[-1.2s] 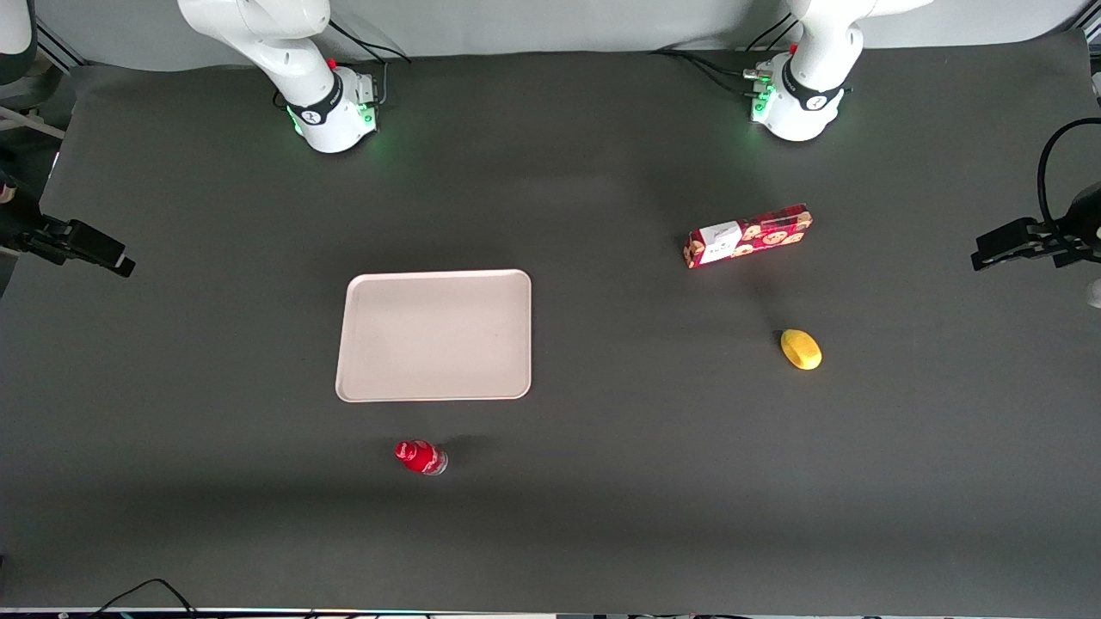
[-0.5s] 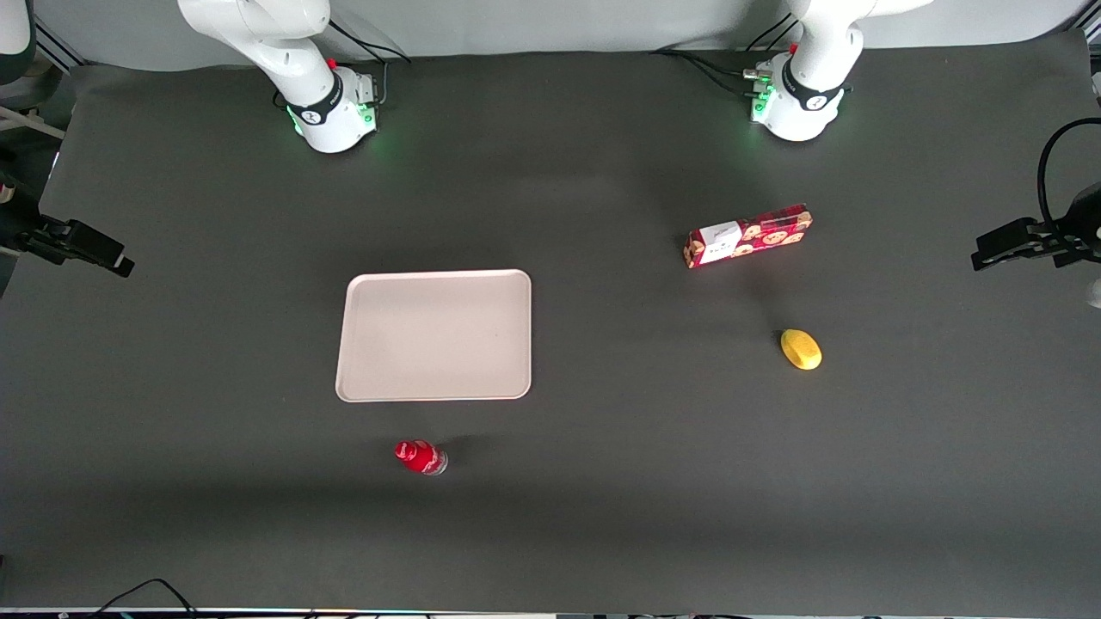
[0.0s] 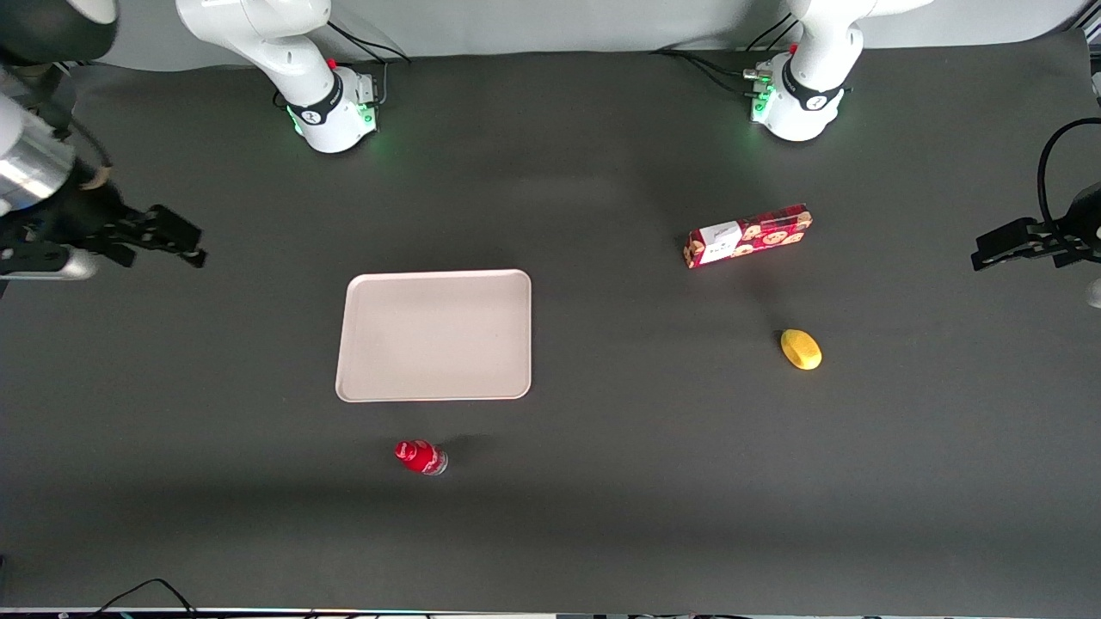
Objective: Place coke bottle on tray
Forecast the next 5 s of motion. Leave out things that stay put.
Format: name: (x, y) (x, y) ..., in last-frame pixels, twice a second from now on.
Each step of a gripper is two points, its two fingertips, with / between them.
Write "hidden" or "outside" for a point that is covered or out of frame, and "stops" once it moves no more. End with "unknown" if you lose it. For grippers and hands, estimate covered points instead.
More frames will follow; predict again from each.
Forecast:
red coke bottle: (421, 457) (421, 457) (421, 457) (421, 457) (421, 457) (421, 457) (421, 457) (421, 458) (420, 459) (384, 417) (348, 375)
gripper: (136, 262)/(201, 262) (237, 259)/(305, 245) (292, 344)/(355, 332) (349, 395)/(404, 386) (369, 432)/(422, 423) (387, 444)/(438, 435) (381, 451)/(431, 443) (396, 452)/(429, 447) (401, 453)/(420, 450) (361, 405)/(383, 400) (298, 332)/(323, 326)

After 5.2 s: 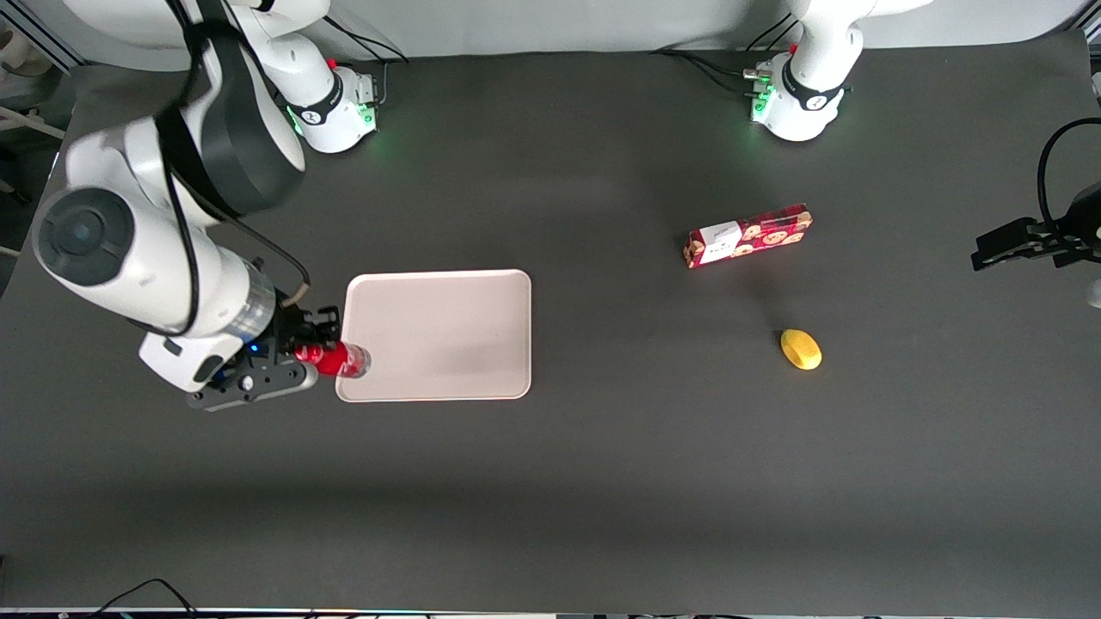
red coke bottle: (334, 358) (337, 342) (341, 330) (343, 338) stops
gripper: (307, 349)/(331, 344) (328, 333)/(348, 328) (315, 322)/(334, 317) (315, 334)/(334, 329) (321, 340)/(340, 335) (318, 342)/(345, 336) (304, 343)/(352, 332) (240, 328)/(297, 317) (126, 292)/(192, 284) (110, 278)/(175, 279) (94, 259)/(158, 263)

